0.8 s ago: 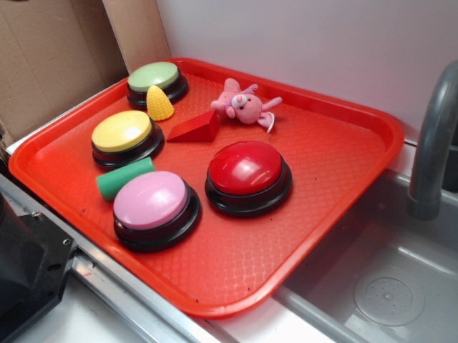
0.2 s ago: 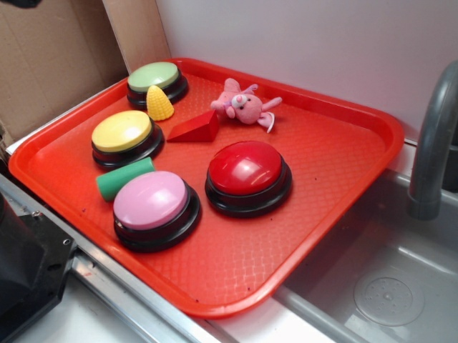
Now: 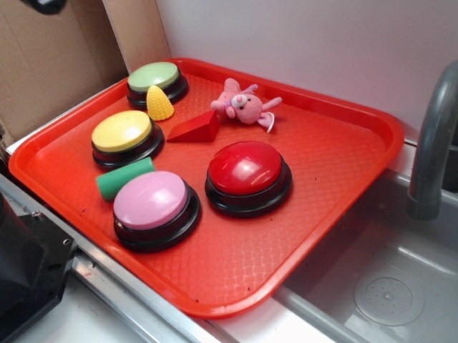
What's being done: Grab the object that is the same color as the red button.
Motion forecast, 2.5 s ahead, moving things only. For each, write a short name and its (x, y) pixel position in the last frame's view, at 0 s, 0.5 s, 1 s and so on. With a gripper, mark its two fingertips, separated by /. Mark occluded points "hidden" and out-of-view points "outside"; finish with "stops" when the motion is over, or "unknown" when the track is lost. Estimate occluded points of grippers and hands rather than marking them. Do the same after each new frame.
red triangular block: (198, 129) (198, 129) (198, 126) (199, 124) (199, 122) (192, 109)
pink plush bunny: (245, 106) (245, 106) (246, 105) (247, 104) (250, 102) (252, 99)
robot's right gripper: outside/(60, 11) (141, 35)/(154, 62) (205, 93)/(206, 125) (217, 117)/(211, 145) (219, 120)/(214, 142) (211, 97)/(215, 116)

